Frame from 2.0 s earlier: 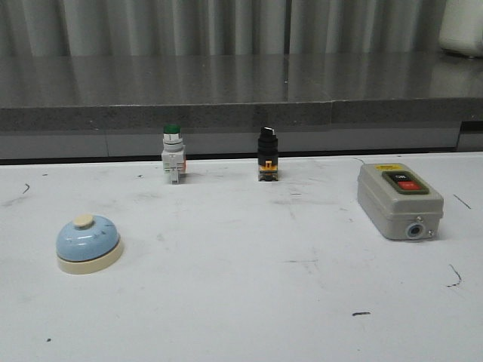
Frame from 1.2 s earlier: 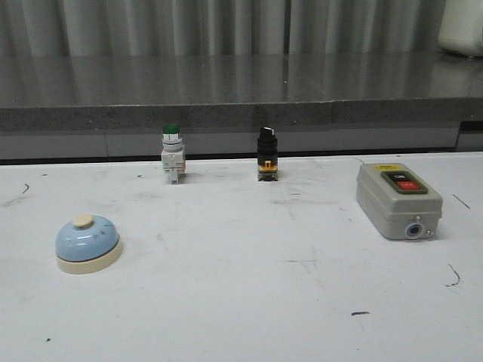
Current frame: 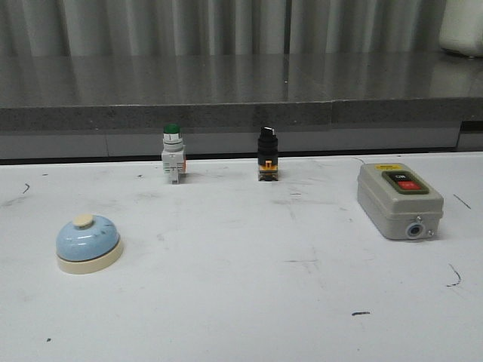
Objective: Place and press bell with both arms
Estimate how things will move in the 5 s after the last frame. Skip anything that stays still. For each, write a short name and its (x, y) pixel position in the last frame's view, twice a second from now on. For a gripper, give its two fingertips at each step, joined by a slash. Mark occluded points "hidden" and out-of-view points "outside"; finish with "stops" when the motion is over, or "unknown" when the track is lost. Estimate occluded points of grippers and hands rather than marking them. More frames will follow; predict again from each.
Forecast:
blue bell with cream base: (89, 244) (89, 244) (89, 244) (89, 244) (89, 244) (103, 238) (187, 205) (214, 217) stops
robot's left gripper: outside outside outside (24, 158)/(81, 164) (51, 242)/(103, 252) (60, 239)/(96, 247) (170, 202)/(201, 211) (185, 215)/(218, 226) (189, 186)/(229, 198) (112, 116)/(114, 117) outside

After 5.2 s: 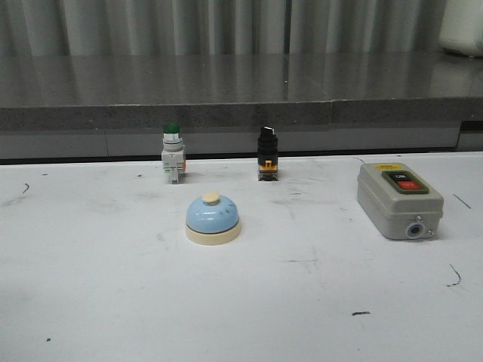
robot's right gripper: outside outside outside (312, 95)/(313, 95) (230, 117)/(231, 117) (229, 145)/(230, 145) (310, 29)/(311, 29) outside outside stops

